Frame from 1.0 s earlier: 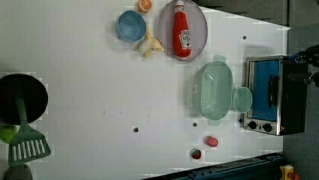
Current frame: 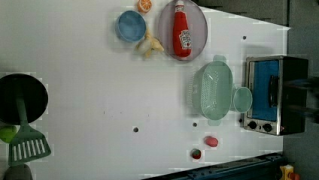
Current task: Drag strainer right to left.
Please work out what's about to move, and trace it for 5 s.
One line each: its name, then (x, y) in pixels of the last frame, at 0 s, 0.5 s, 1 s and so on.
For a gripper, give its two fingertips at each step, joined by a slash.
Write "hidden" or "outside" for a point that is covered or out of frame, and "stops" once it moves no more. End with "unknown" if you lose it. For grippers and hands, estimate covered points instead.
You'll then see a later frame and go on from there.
green oval strainer: (213, 91) (213, 91) (213, 91) (209, 92) (205, 92) (196, 91) (181, 91) (167, 90) (153, 90) (138, 91) (121, 92)
black robot gripper: (283, 84)/(285, 107) (208, 94)/(215, 115) (202, 87)/(203, 107) (199, 87)/(198, 108) (194, 87)/(194, 109) (183, 86)/(183, 109) (166, 84)/(167, 108) (149, 83)/(150, 108) (131, 83)/(133, 107) (116, 81)/(116, 106) (97, 86)/(100, 112)

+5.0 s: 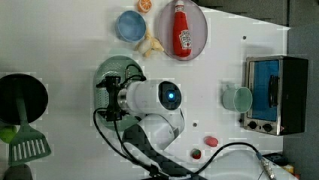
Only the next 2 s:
black robot gripper: (96, 86)/(98, 112) (128, 82)/(137, 109) (164, 71)/(178, 99) outside outside

